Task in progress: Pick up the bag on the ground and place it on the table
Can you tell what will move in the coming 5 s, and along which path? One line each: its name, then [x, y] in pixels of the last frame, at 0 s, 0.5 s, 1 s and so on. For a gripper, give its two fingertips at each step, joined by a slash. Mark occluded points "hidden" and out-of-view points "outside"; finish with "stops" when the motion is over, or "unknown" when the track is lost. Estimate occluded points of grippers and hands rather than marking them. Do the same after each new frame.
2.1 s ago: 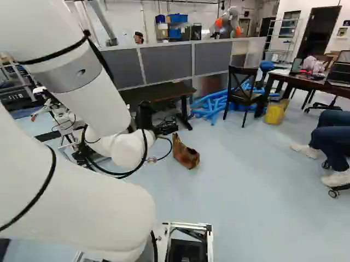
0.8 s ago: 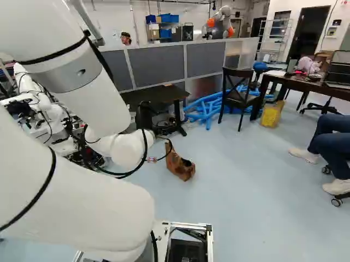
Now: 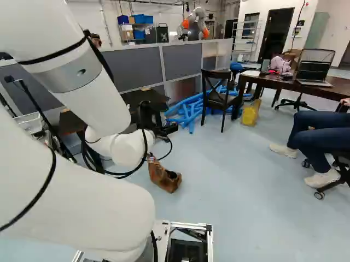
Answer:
black two-finger gripper: [137, 118]/[160, 123] [138, 117]/[161, 121] [140, 115]/[163, 119] [142, 115]/[165, 119] [140, 119]/[163, 122] [138, 123]/[161, 126] [136, 128]/[159, 129] [134, 136]/[158, 136] [135, 144]/[158, 143] [136, 153]/[159, 150] [138, 159]/[160, 155]

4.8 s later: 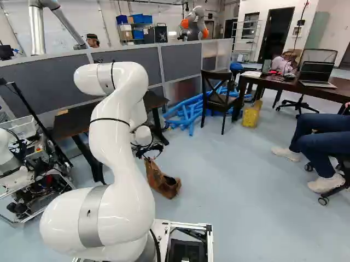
black two-finger gripper: [137, 157]/[160, 153] [139, 162]/[161, 158] [142, 165]/[162, 162] [143, 169]/[163, 166] [145, 172]/[163, 169] [147, 175]/[163, 172] [149, 177]/[163, 175] [151, 178]/[162, 176] [153, 178]/[159, 177] [153, 177]/[157, 176] [153, 174]/[157, 174]

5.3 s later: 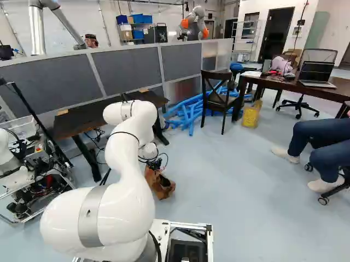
brown paper bag: [160, 183] [159, 182] [156, 182] [153, 183] [150, 186] [148, 188] [145, 188] [142, 187] [139, 185] [136, 182] [136, 176]
black two-finger gripper: [153, 173]/[156, 172] [151, 171]/[155, 170] [148, 170]/[152, 169] [145, 170]/[149, 170] [142, 172]/[146, 172] [138, 174]/[142, 173] [136, 174]/[140, 173] [135, 173]/[139, 172] [136, 170]/[140, 170] [137, 168]/[141, 168] [140, 167]/[144, 166]

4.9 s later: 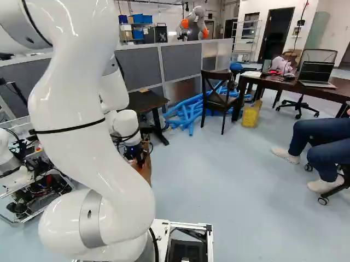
brown paper bag: [135, 177] [140, 171] [143, 167] [145, 163] [146, 159] [144, 154] [144, 148] [144, 141] [144, 134] [149, 126] [143, 121]
black two-finger gripper: [139, 168]/[143, 167] [143, 164]/[147, 164] [146, 156]/[149, 155] [148, 147]/[152, 147] [148, 140]/[152, 139] [146, 133]/[150, 132] [144, 125]/[149, 124] [143, 116]/[147, 115] [141, 107]/[145, 106] [142, 101]/[147, 100] [137, 96]/[143, 95]

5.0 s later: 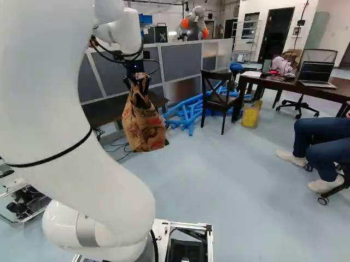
brown paper bag: [143, 121] [137, 119] [137, 117] [137, 117] [137, 117] [137, 118] [137, 118] [137, 118] [137, 118] [137, 118] [141, 113]
black two-finger gripper: [137, 96]/[143, 95] [134, 92]/[139, 91] [133, 91]/[139, 90] [133, 91]/[139, 90] [133, 91]/[139, 90] [133, 91]/[139, 90] [133, 91]/[139, 90] [133, 91]/[139, 90] [133, 91]/[139, 90] [133, 91]/[139, 90] [138, 87]/[143, 87]

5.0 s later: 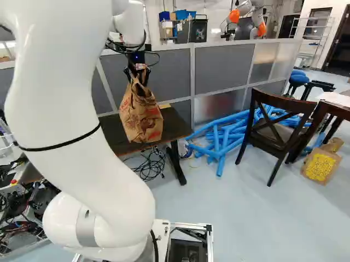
brown paper bag: [141, 113] [144, 110] [152, 111] [157, 113] [161, 115] [162, 118] stops
black two-finger gripper: [138, 87]/[143, 87] [142, 86]/[147, 86] [148, 90]/[153, 90] [153, 93]/[157, 94] [157, 97]/[162, 98] [159, 102]/[163, 102] [159, 102]/[163, 103] [158, 103]/[164, 103] [153, 102]/[168, 104] [148, 100]/[171, 100] [143, 97]/[168, 96]

